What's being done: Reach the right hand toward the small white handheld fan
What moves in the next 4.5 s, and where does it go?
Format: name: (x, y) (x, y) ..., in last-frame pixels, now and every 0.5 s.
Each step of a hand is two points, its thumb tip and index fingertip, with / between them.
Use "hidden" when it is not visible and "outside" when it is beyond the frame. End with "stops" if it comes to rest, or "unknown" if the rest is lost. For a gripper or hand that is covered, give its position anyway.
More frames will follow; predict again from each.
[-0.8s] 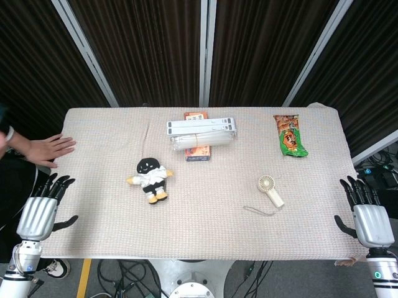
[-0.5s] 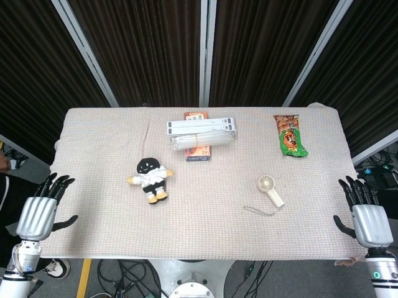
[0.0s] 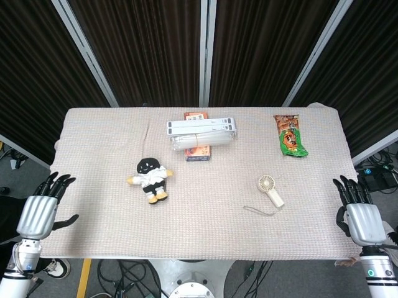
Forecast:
right robot hand: (343, 207)/(333, 179) (314, 212)/(302, 181) (296, 215)/(285, 188) (287, 215)/(276, 191) (285, 215)/(275, 190) (284, 214)/(274, 190) stops
human hand: outside outside outside outside (6, 153)/(9, 149) (5, 156)/(11, 148) (8, 189)/(13, 183) (1, 204)/(5, 199) outside (9, 171)/(14, 165)

